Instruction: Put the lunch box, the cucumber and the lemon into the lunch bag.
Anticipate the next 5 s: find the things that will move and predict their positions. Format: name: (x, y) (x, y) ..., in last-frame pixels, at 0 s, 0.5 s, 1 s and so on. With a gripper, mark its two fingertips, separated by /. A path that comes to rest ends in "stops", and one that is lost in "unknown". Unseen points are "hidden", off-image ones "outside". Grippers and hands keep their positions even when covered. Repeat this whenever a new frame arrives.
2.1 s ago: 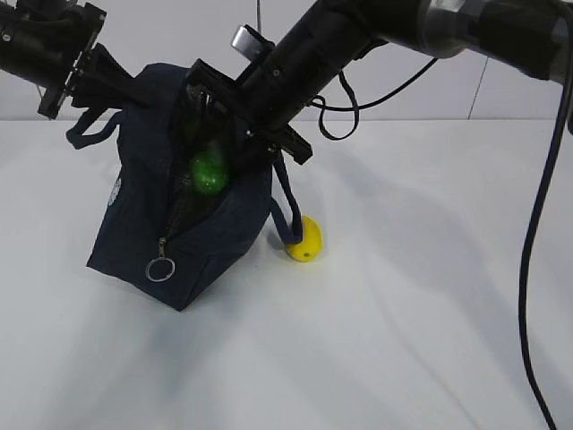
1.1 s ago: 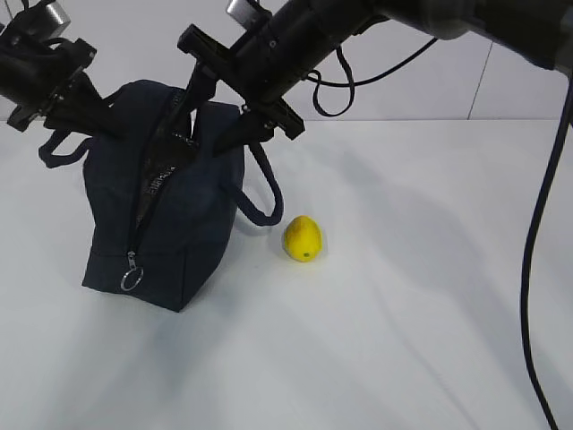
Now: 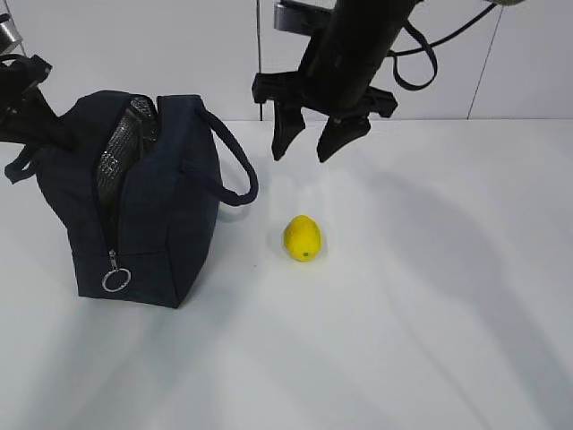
navy lunch bag: (135, 196) (135, 196) (134, 197) (134, 197) (133, 197) (133, 197) (133, 197) (134, 197) (137, 195) (142, 191) (146, 190)
yellow lemon: (303, 238) (303, 238) (303, 238) (303, 238) (303, 238) (303, 238) (305, 238) (301, 225) (271, 166) (187, 112) (151, 107)
robot's left gripper: (72, 147)/(72, 147) (71, 147)/(71, 147) (68, 150)/(68, 150) (67, 151)/(67, 151) (67, 152)/(67, 152) (67, 152)/(67, 152) (67, 152)/(67, 152) (67, 152)/(67, 152) (76, 142)/(76, 142) (94, 120)/(94, 120) (106, 121)/(106, 121)
robot's right gripper: (276, 150)/(315, 152) (289, 206)/(328, 208) (285, 221)/(326, 223) (278, 231)/(318, 234) (279, 234)/(318, 237) (283, 234)/(319, 236) (289, 236)/(318, 237) (297, 237)/(323, 237) (270, 172)/(297, 174) (175, 101)/(203, 117) (136, 93)/(163, 112)

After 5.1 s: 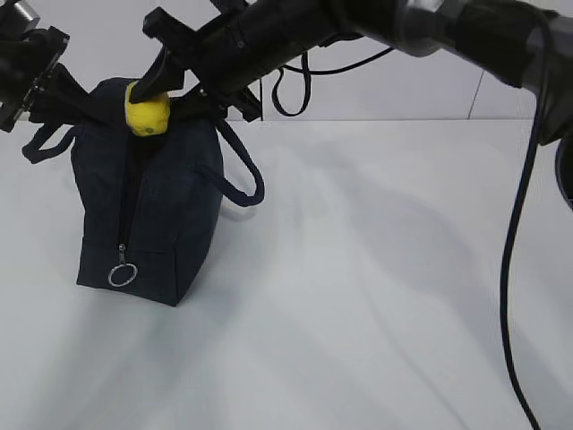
navy lunch bag: (147, 190) (148, 190) (148, 190) (145, 192) (143, 193) (143, 193) (143, 193) (143, 193) (152, 188) (173, 176) (194, 164)
robot's left gripper: (106, 121)/(106, 121) (106, 121)/(106, 121) (105, 122)/(105, 122) (101, 128)/(101, 128) (100, 131)/(100, 131) (99, 132)/(99, 132) (99, 132)/(99, 132) (99, 132)/(99, 132) (99, 132)/(99, 132) (105, 132)/(105, 132) (152, 115)/(153, 115)
robot's right gripper: (137, 96)/(164, 115) (138, 98)/(173, 123) (134, 104)/(171, 131) (131, 97)/(168, 129) (140, 68)/(183, 92) (190, 95)/(234, 105) (176, 147)/(219, 153) (176, 150)/(219, 155) (180, 151)/(209, 155) (194, 153)/(195, 153) (228, 118)/(230, 118)

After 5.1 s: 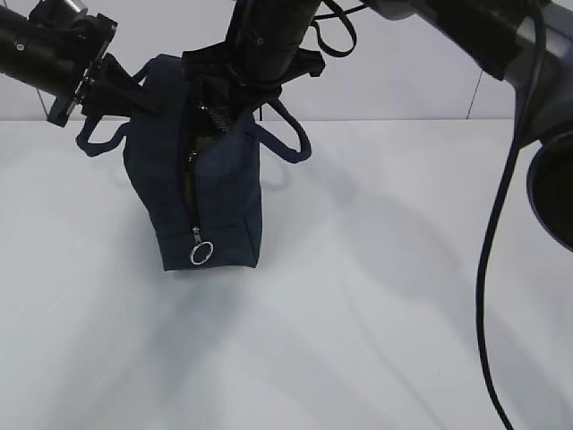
navy lunch bag: (197, 162) (250, 172) (287, 176) (289, 184) (296, 186) stops
robot's left gripper: (158, 112)/(158, 112) (223, 109)/(224, 109) (255, 123)/(255, 122) (257, 131)/(257, 130) (252, 138)/(262, 111) (219, 118)/(226, 91) (184, 91)/(196, 76) (145, 95)/(164, 94) (104, 30)/(126, 28) outside outside
robot's right gripper: (235, 113)/(237, 113) (281, 124)/(282, 123) (313, 117)/(314, 117) (319, 129)/(321, 128) (300, 130)/(335, 120) (309, 74)/(349, 62) outside outside (503, 20)/(553, 2) (480, 106)/(527, 85) (410, 136)/(452, 121)

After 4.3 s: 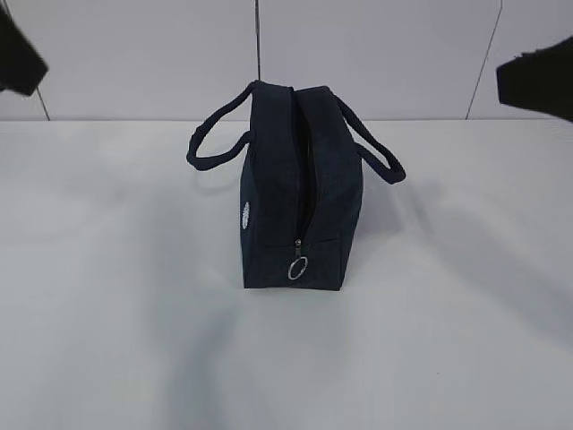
robot's left gripper: (17, 73)/(40, 76) outside outside stops
robot's right gripper: (501, 84)/(549, 64) (425, 143)/(469, 128) (396, 176)/(436, 158) (381, 246)/(418, 227) (316, 280)/(347, 262) (294, 289)/(324, 272) (278, 283)/(307, 267) (276, 285)/(305, 272) stops

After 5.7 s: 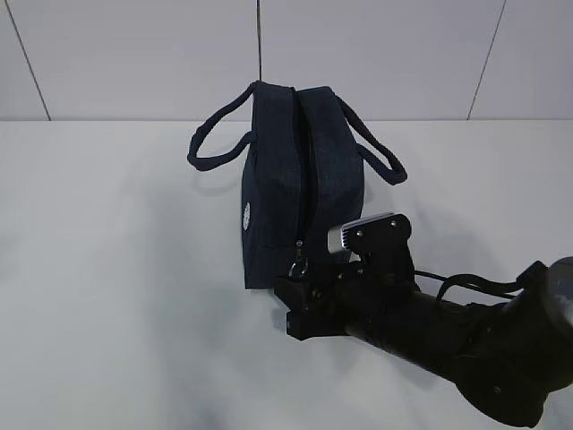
robot's right gripper: (278, 287)/(308, 276) (277, 284)/(307, 272) (277, 283)/(307, 271) (275, 267)/(304, 255) (275, 270)/(304, 257) (276, 270)/(306, 257) (279, 269)/(301, 259) (281, 268)/(299, 260) (281, 267)/(298, 259) (281, 267)/(298, 259) (274, 279)/(291, 270)

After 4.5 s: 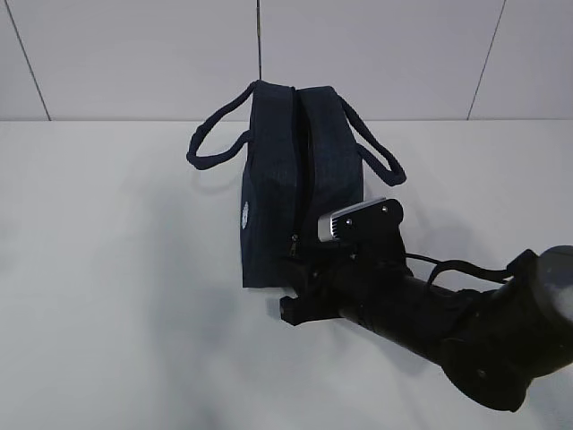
robot's right gripper: (280, 266)/(298, 258) (274, 279)/(292, 270) (283, 280)/(301, 273) (284, 274)/(302, 268) (285, 266)/(303, 260) (286, 267)/(305, 261) (287, 280)/(305, 273) (293, 291)/(311, 283) (292, 274)/(309, 264) (284, 276)/(315, 259) (275, 281)/(306, 261)

